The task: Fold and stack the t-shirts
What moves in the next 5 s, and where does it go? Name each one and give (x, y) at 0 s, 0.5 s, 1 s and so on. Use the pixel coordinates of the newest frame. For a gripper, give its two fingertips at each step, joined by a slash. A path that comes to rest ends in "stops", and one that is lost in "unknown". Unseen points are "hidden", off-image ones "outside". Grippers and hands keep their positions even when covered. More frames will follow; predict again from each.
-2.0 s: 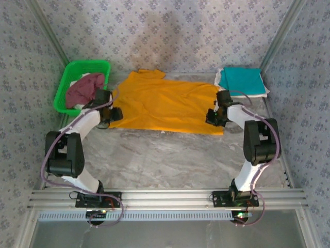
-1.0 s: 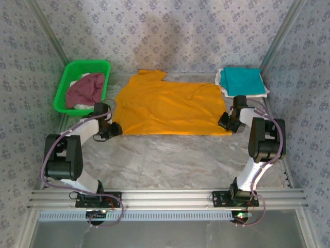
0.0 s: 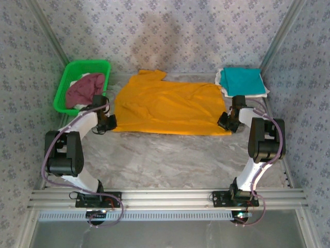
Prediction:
orange t-shirt: (168, 106) (169, 108) (169, 108) (169, 108) (169, 108) (169, 107) (169, 107) (169, 110) (168, 113) stops
robot's left gripper: (112, 127)/(112, 127) (113, 121)/(119, 120) (128, 107)/(136, 106) (137, 107)/(141, 107) (139, 99)/(141, 99) (129, 106)/(138, 106) (118, 126)/(125, 124) (117, 127)/(123, 124) (114, 132)/(121, 129) (138, 113)/(147, 113) (141, 117)/(143, 117)
robot's right gripper: (220, 126)/(221, 127) (219, 126)/(222, 128) (209, 114)/(217, 117) (209, 115)/(217, 117) (209, 115)/(217, 117) (209, 115)/(217, 118) (208, 126)/(214, 128) (212, 129)/(217, 133) (207, 130)/(214, 133) (207, 123)/(215, 126) (208, 123)/(216, 126)

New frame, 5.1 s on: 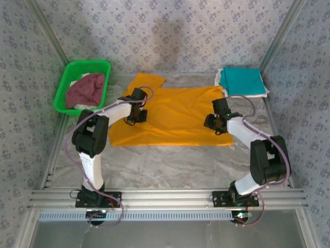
robot's left gripper: (140, 120)/(140, 120) (135, 126)/(135, 126) (138, 112)/(146, 111) (139, 121)/(145, 121) (138, 120)/(138, 120) (141, 110)/(142, 110) (140, 111)/(146, 112) (144, 112)/(144, 112) (144, 106)/(153, 108) (118, 118)/(127, 116) (113, 136)/(121, 133)
robot's right gripper: (208, 123)/(217, 126) (210, 123)/(218, 126) (211, 122)/(219, 126) (211, 122)/(219, 125) (211, 122)/(219, 125) (211, 122)/(219, 125) (210, 122)/(219, 125) (211, 122)/(219, 125) (211, 122)/(219, 125) (213, 125)/(221, 128) (214, 132)/(221, 136)

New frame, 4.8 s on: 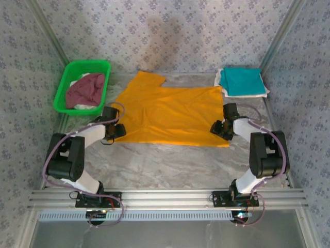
orange t-shirt: (167, 113) (169, 118) (170, 122) (170, 122) (170, 122) (170, 126) (171, 130) stops
robot's left gripper: (114, 135)/(122, 132) (120, 144)/(128, 141) (112, 154)/(120, 150) (117, 117)/(126, 114) (131, 111)/(139, 110) (132, 118)/(139, 116) (132, 104)/(141, 103) (133, 72)/(142, 71) (138, 80)/(147, 79) (140, 83)/(146, 81) (141, 82)/(147, 80)
robot's right gripper: (213, 131)/(221, 135) (221, 135)/(227, 141) (222, 137)/(228, 142) (214, 117)/(223, 121) (203, 115)/(212, 118) (204, 126)/(213, 128) (207, 118)/(216, 122) (212, 100)/(220, 105) (209, 104)/(218, 109) (211, 104)/(219, 109) (217, 101)/(224, 107)

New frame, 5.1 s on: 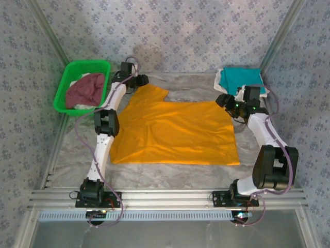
robot's left gripper: (141, 83)/(147, 81) (141, 83)/(145, 81) (144, 84)/(144, 84) (144, 83)/(144, 83) (145, 75)/(145, 75) (149, 73)/(149, 73) (149, 76)/(149, 76) (140, 83)/(140, 83) (129, 77)/(129, 77) (131, 88)/(131, 88) (124, 98)/(124, 98)
robot's right gripper: (217, 100)/(224, 107) (220, 99)/(226, 105) (219, 99)/(226, 107) (215, 96)/(224, 101) (219, 98)/(228, 101) (221, 100)/(230, 103) (224, 102)/(227, 103) (226, 102)/(226, 102) (225, 94)/(225, 95) (227, 98)/(227, 98) (229, 105)/(229, 105)

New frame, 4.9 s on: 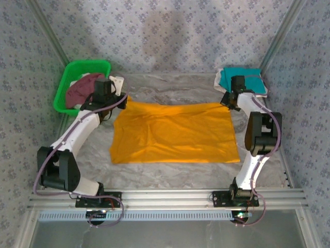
orange t-shirt: (173, 133) (174, 137) (174, 139) stops
robot's left gripper: (125, 95)/(125, 95) (121, 104)/(121, 104) (118, 117)/(119, 117) (118, 128)/(126, 128) (138, 116)/(147, 118) (140, 123)/(147, 125) (143, 122)/(143, 122) (144, 124)/(144, 124) (147, 144)/(148, 145) (140, 146)/(146, 148) (123, 141)/(134, 141)
robot's right gripper: (228, 104)/(229, 104) (231, 109)/(231, 109) (230, 118)/(232, 119) (224, 121)/(231, 124) (210, 117)/(217, 119) (213, 118)/(221, 120) stops

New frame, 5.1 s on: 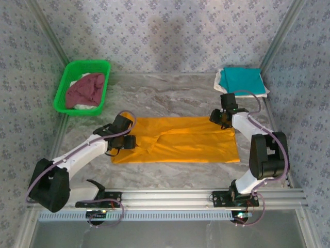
orange t-shirt: (174, 139) (174, 139) (171, 141) (170, 142) (170, 142) (170, 142) (170, 142) (170, 142) (169, 142) stops
robot's left gripper: (121, 142)/(132, 142) (120, 148)/(124, 147) (116, 155)/(120, 153) (113, 144)/(119, 141) (129, 138)/(137, 135) (130, 140)/(137, 138) (127, 147)/(133, 145) (134, 141)/(134, 141) (132, 145)/(132, 145) (133, 158)/(136, 157) (122, 130)/(127, 128)

